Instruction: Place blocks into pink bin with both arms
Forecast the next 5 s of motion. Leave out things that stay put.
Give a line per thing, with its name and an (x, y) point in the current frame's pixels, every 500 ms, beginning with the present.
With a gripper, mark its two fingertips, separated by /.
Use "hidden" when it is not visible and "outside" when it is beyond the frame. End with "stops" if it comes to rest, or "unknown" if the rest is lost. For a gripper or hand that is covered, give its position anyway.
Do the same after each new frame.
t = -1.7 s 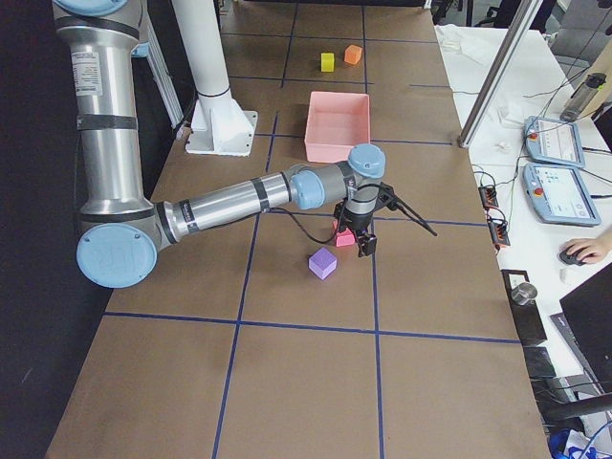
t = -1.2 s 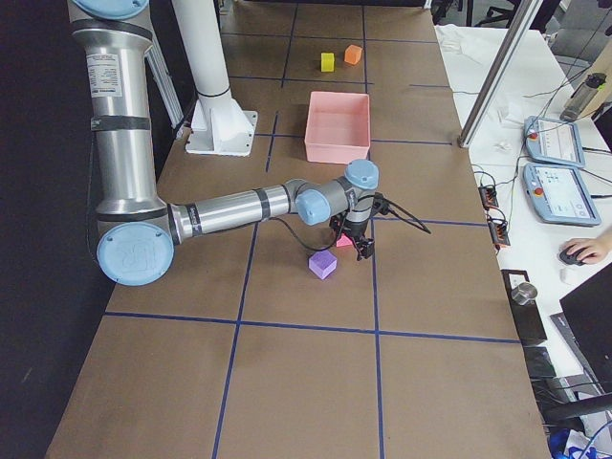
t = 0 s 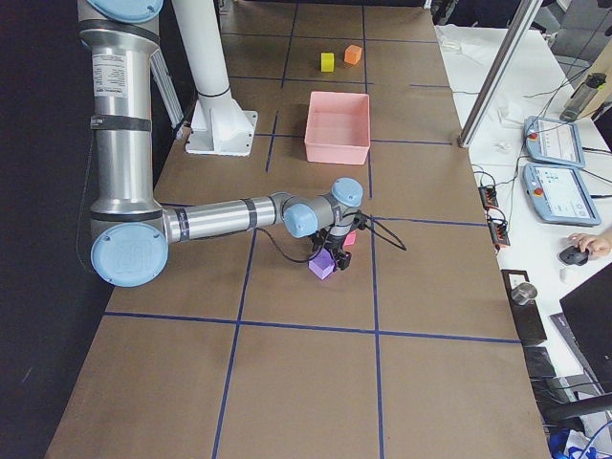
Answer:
purple block: (322, 263) (332, 250) (341, 237) (351, 224) (345, 179) (340, 132) (331, 124) (331, 128) stops
robot's left gripper: outside outside outside outside outside outside outside (357, 4)/(349, 12) (358, 29)/(350, 36) (354, 44)/(347, 51) (353, 51)/(346, 59)
robot's right gripper: (315, 250)/(334, 269) (312, 256)/(329, 273) (320, 253)/(332, 265) (346, 219)/(356, 232) (355, 163)/(360, 177) (338, 126)/(339, 138) (326, 109)/(323, 124) (335, 111)/(334, 128) (352, 133)/(357, 151) (356, 157)/(366, 177) (356, 163)/(366, 183)

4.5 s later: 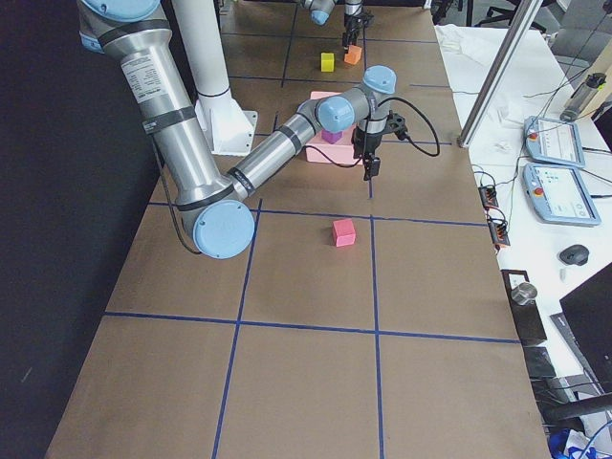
pinkish-red block: (343, 232) (343, 232) (343, 232) (343, 232) (343, 232) (343, 232) (343, 232) (343, 232) (343, 232) (344, 231) (347, 196)
orange block: (353, 54) (355, 55) (361, 55) (367, 55) (361, 63) (345, 82) (327, 106) (320, 115) stops
robot's left gripper: (354, 45)/(347, 52) (353, 51)/(346, 59) (356, 56)/(351, 60) (365, 55)/(362, 60) (363, 60)/(362, 65) (340, 84)/(340, 92) (335, 87)/(335, 99) (334, 88)/(335, 99) (335, 87)/(335, 99) (335, 87)/(335, 98) (337, 77)/(335, 89)
robot's right gripper: (356, 158)/(366, 178) (356, 163)/(366, 183) (353, 170)/(365, 190) (346, 196)/(362, 216) (334, 217)/(351, 238) (334, 217)/(351, 239) (338, 201)/(349, 222) (339, 207)/(350, 227) (336, 223)/(347, 243) (335, 226)/(343, 240) (344, 203)/(351, 217)

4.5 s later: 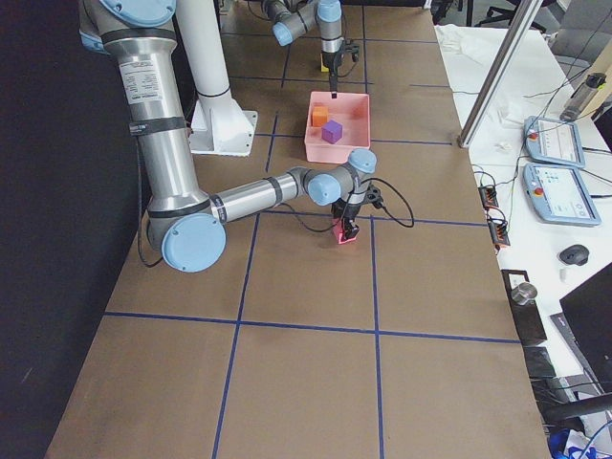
pinkish-red block: (344, 230) (347, 193) (351, 157) (347, 143) (340, 142) (332, 142) (332, 142) (332, 142) (332, 142) (332, 142) hidden
robot's left gripper: (335, 86)/(335, 98) (338, 75)/(336, 87) (347, 54)/(341, 64) (350, 42)/(340, 51) (345, 38)/(336, 47) (336, 39)/(334, 49) (332, 50)/(332, 60) (327, 57)/(326, 67) (326, 60)/(325, 67) (323, 57)/(323, 62) (330, 59)/(331, 65)
robot's right gripper: (336, 225)/(343, 239) (345, 200)/(351, 214) (349, 156)/(352, 169) (336, 117)/(336, 129) (332, 110)/(331, 126) (338, 118)/(340, 134) (340, 123)/(343, 139) (340, 126)/(343, 141) (341, 126)/(345, 142) (350, 133)/(357, 149) (361, 156)/(373, 174)

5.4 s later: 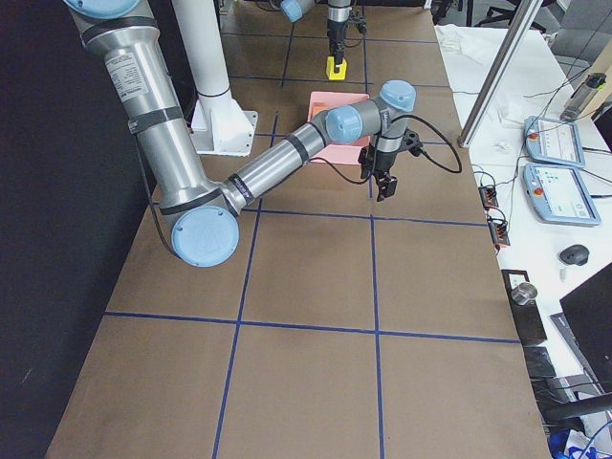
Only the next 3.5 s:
yellow block: (336, 68) (348, 101) (350, 113) stops
robot's left gripper: (334, 66)/(336, 73) (337, 59)/(339, 70) (349, 33)/(344, 44) (357, 5)/(350, 15) outside outside stops
robot's right gripper: (364, 179)/(379, 199) (359, 196)/(376, 218) (347, 227)/(362, 253) (328, 258)/(338, 289) (322, 265)/(330, 297) stops

